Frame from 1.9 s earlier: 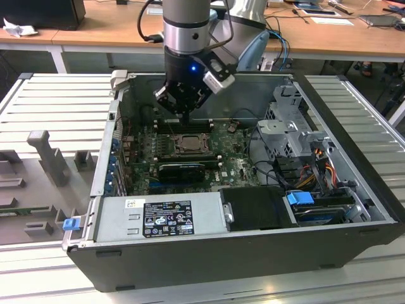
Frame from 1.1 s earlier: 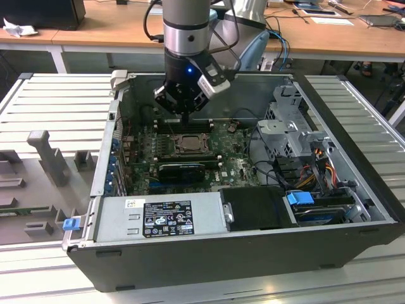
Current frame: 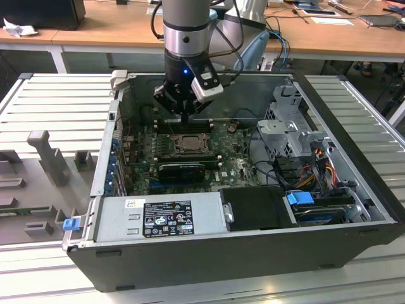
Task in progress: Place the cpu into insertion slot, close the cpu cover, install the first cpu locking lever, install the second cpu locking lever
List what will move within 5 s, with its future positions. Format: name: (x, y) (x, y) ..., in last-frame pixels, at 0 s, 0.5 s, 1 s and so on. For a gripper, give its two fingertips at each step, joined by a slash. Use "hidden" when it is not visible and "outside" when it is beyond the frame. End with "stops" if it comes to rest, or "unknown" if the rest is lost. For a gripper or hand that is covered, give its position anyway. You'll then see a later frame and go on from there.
metal CPU locking lever: (171, 128) (171, 128) (171, 128) (171, 128) (171, 128) (171, 128) (172, 128) (176, 128) (180, 129) (185, 129) (187, 129)
gripper: (185, 127)/(185, 127) (181, 127)/(180, 127) (173, 128)/(173, 128) (165, 128)/(165, 128) (160, 126)/(160, 126) (159, 125)/(158, 125) (159, 123)/(158, 123) (165, 120)/(165, 120) (177, 121)/(176, 121) (185, 121)/(185, 121) (186, 124)/(186, 124)

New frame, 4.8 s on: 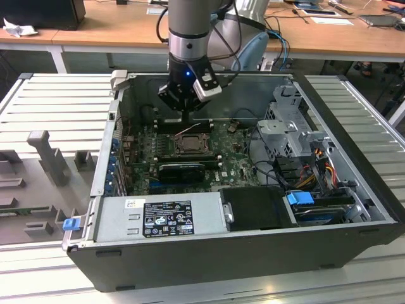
gripper: (186, 123)/(185, 123) (187, 125)/(187, 125) (188, 126)/(188, 126) (190, 125)/(190, 125) (191, 126)/(191, 126) (192, 126)/(192, 127) (195, 128)/(195, 128) (195, 130)/(195, 130) stops

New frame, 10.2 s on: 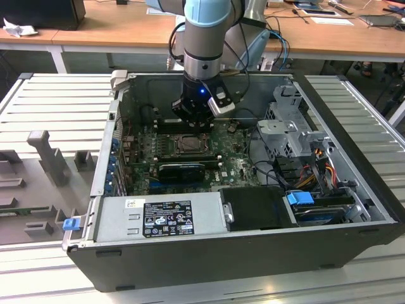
gripper: (196, 134)/(196, 134) (196, 132)/(196, 132) (197, 129)/(196, 129) (197, 130)/(196, 130) (197, 130)/(197, 130) (197, 131)/(197, 131) (197, 128)/(197, 128) (198, 121)/(197, 121) (199, 130)/(199, 130) (199, 137)/(199, 137) (200, 145)/(199, 145)

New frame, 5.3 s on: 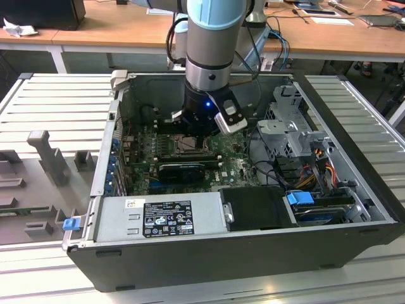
gripper: (199, 147)/(198, 147) (191, 148)/(191, 148) (185, 149)/(185, 149) (184, 152)/(183, 152) (181, 153)/(181, 153) (180, 154)/(180, 154) (178, 153)/(178, 153) (176, 153)/(176, 153) stops

